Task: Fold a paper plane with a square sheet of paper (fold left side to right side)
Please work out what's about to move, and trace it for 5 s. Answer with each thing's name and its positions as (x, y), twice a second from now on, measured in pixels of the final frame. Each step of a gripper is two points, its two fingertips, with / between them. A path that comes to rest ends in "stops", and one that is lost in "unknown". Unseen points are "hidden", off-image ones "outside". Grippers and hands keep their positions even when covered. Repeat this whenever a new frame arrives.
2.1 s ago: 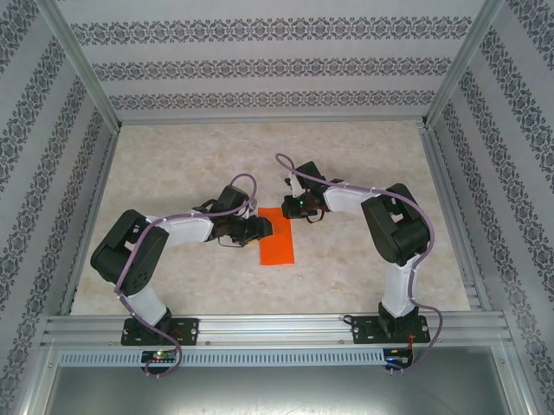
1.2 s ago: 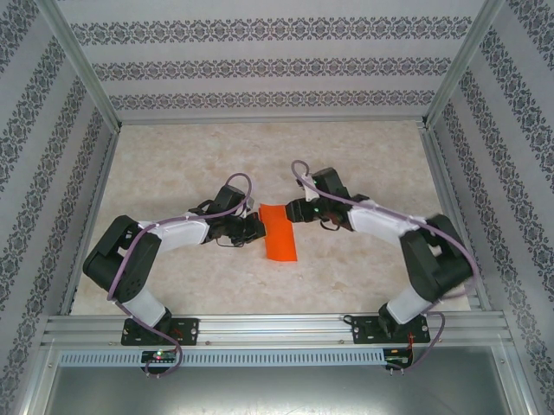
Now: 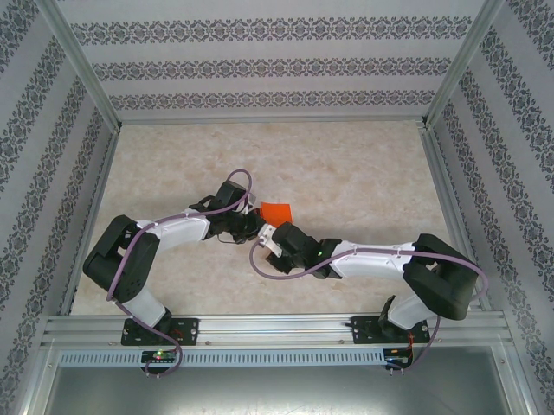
robot's left gripper: (268, 232)/(268, 232) (260, 236)/(267, 232) (248, 215)/(259, 212) (266, 208)/(272, 206) (276, 218)/(281, 217) (277, 217)/(281, 216) (277, 217)/(281, 217) (277, 217)/(281, 217) (277, 217)/(281, 217) (277, 217)/(281, 217) (276, 213)/(284, 212)
robot's right gripper: (270, 255)/(275, 248) (272, 255)/(272, 254) (274, 252)/(274, 252) (274, 253)/(274, 253) (275, 253)/(275, 252) (282, 244)/(282, 244) (288, 238)/(288, 238) stops

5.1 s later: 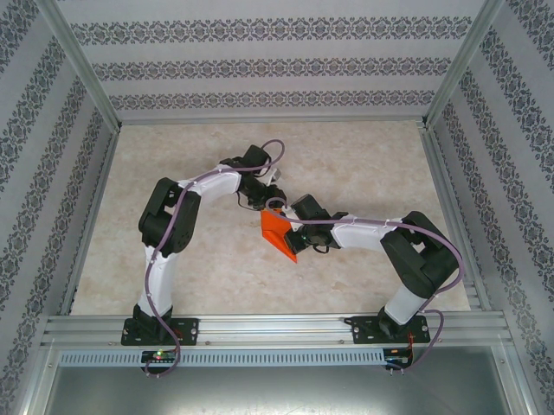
robot's left gripper: (276, 209)/(284, 208) (264, 219)/(267, 218) (278, 232)/(281, 231) (275, 240)/(277, 239) stops
robot's right gripper: (289, 241)/(289, 241) (289, 241)/(289, 240) (289, 241)/(289, 241) (289, 241)/(289, 241) (289, 240)/(289, 240) (288, 230)/(294, 228) (280, 251)/(285, 251) (284, 258)/(288, 258) (285, 260)/(290, 260) stops

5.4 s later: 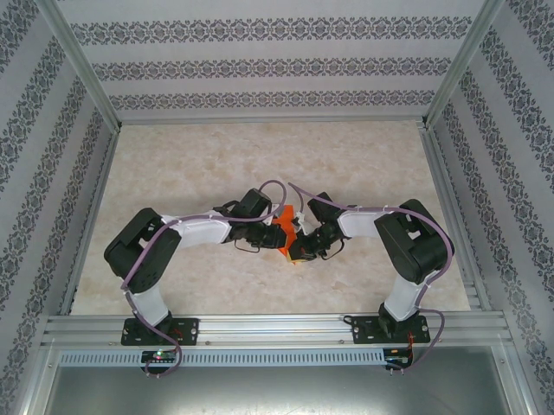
robot's left gripper: (283, 244)/(286, 244) (286, 246)/(288, 247) (284, 248)/(285, 248) (272, 239)/(273, 239) (253, 225)/(255, 224) (281, 236)/(283, 237) (279, 240)/(281, 240) (279, 239)/(281, 240) (279, 239)/(281, 239) (278, 237)/(282, 238) (257, 213)/(270, 212)
robot's right gripper: (289, 261)/(290, 261) (290, 261)/(290, 261) (290, 261)/(290, 261) (289, 261)/(290, 261) (289, 261)/(290, 261) (289, 261)/(290, 261) (294, 259)/(295, 259) (288, 255)/(289, 255) (295, 259)/(295, 259) (305, 261)/(305, 261) (290, 235)/(301, 234)

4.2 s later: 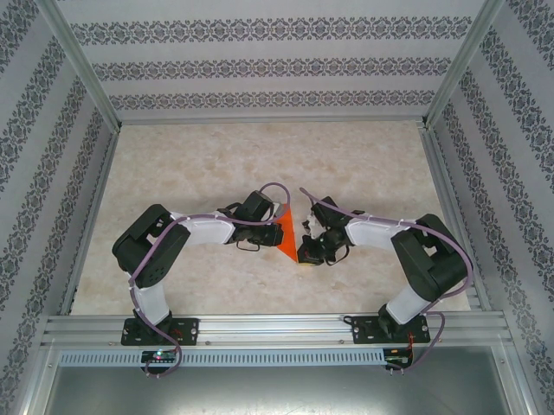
robot's left gripper: (279, 239)/(280, 239) (277, 225)/(285, 226) (249, 229)/(263, 226) (254, 236)/(269, 231) (266, 232)/(274, 228) (274, 226)/(279, 224) (276, 222)/(280, 220) (276, 221)/(280, 219) (274, 223)/(281, 219) (262, 220)/(274, 213) (254, 229)/(264, 223)
robot's right gripper: (300, 263)/(300, 263) (301, 248)/(307, 249) (286, 235)/(294, 234) (291, 234)/(291, 234) (292, 234)/(292, 234) (294, 228)/(305, 225) (284, 250)/(295, 245) (285, 249)/(294, 245) (287, 248)/(292, 246) (288, 249)/(291, 248) (285, 250)/(288, 249)

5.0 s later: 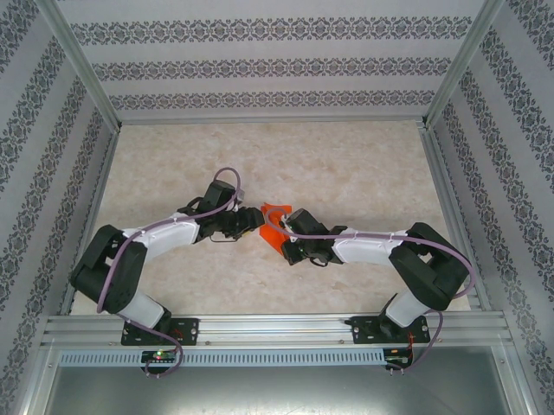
robot's left gripper: (254, 228)/(264, 223) (265, 231)/(275, 226) (270, 231)/(279, 226) stops

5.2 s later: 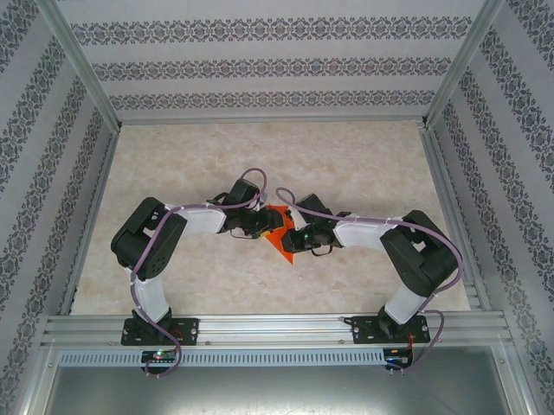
robot's right gripper: (284, 246)/(287, 246) (284, 246)/(285, 246) (283, 246)/(286, 246) (283, 243)/(290, 242) (292, 223)/(298, 225) (289, 224)/(294, 226) (285, 219)/(289, 222) (286, 222)/(287, 223) (291, 225)/(291, 225) stops

